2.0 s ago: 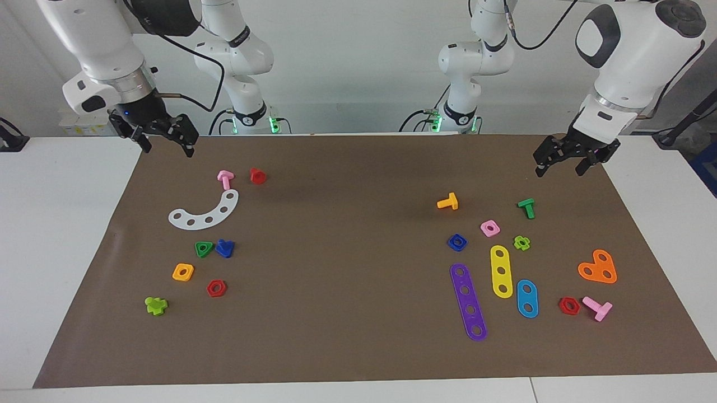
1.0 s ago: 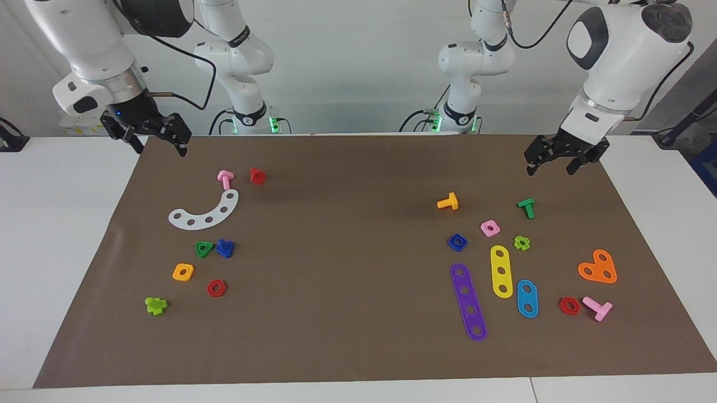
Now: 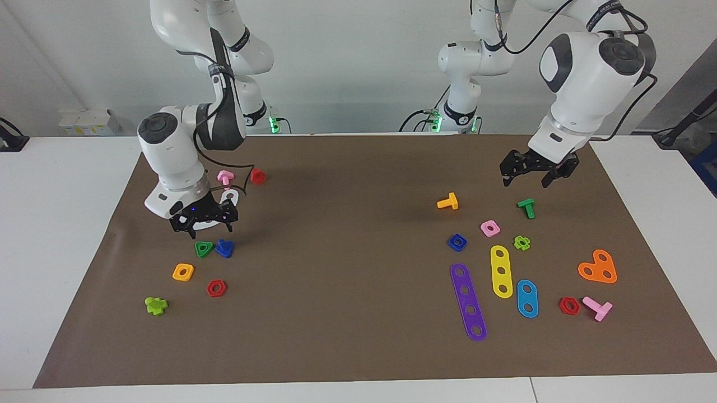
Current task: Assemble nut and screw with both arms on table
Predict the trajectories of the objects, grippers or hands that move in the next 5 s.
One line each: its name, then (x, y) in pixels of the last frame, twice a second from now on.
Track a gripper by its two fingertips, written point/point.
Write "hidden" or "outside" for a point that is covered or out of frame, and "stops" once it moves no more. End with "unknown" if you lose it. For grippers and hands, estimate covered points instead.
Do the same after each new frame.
blue screw: (225, 249) (225, 249) (225, 249) (225, 249) (228, 248) (258, 240) (287, 233) (325, 232) (350, 237) (360, 242) (362, 243)
robot's left gripper: (508, 185)/(544, 185) (482, 213)/(514, 214) (464, 228)/(488, 219) (453, 239)/(471, 227) (448, 244)/(465, 231) (448, 247)/(465, 234) (449, 247)/(464, 235) (450, 246)/(462, 236) (453, 246)/(463, 238) (455, 251)/(466, 244) (444, 254)/(456, 248)
robot's right gripper: (195, 236)/(229, 230) (208, 244)/(231, 240) (212, 246)/(229, 242) (215, 247)/(231, 244) (218, 249)/(229, 247) (220, 248)/(227, 247) (246, 234)/(253, 233) (322, 232)/(329, 232) (355, 235)/(362, 236) (359, 241)/(366, 242) (327, 235)/(358, 241)

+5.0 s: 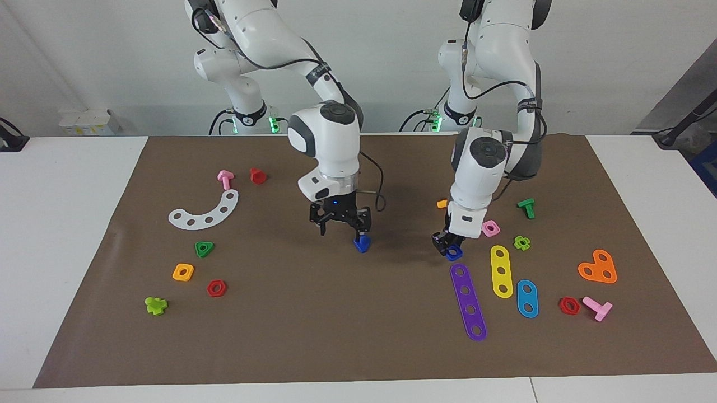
blue square nut: (454, 253) (415, 248) (388, 243) (374, 238) (369, 236) (366, 236) (364, 237) (364, 237) (366, 233) (364, 235) (364, 240)
robot's left gripper: (442, 254)/(455, 248) (404, 249)/(419, 244) (375, 243)/(390, 240) (364, 238)/(379, 235) (359, 234)/(374, 232) (357, 234)/(372, 232) stops
robot's right gripper: (322, 234)/(354, 240) (228, 211)/(265, 218) (177, 163)/(215, 173) (139, 135)/(177, 142) (137, 141)/(175, 148) (140, 141)/(178, 148) stops

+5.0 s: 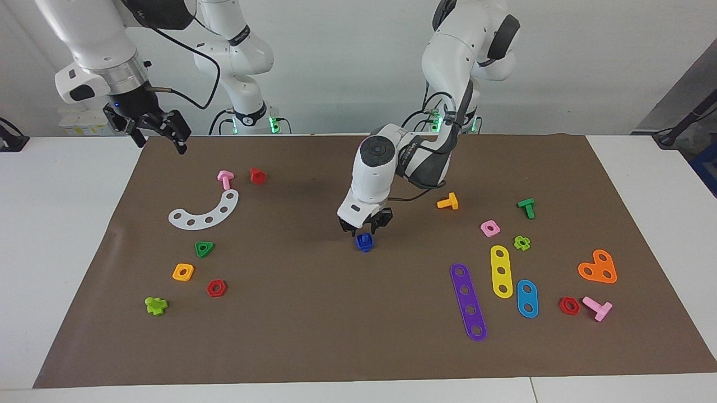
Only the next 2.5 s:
robot's left gripper: (353, 236)/(371, 233) (362, 237)/(386, 232) (455, 234)/(480, 229) (515, 203)/(541, 200) (516, 165)/(551, 161) (517, 165)/(553, 161)

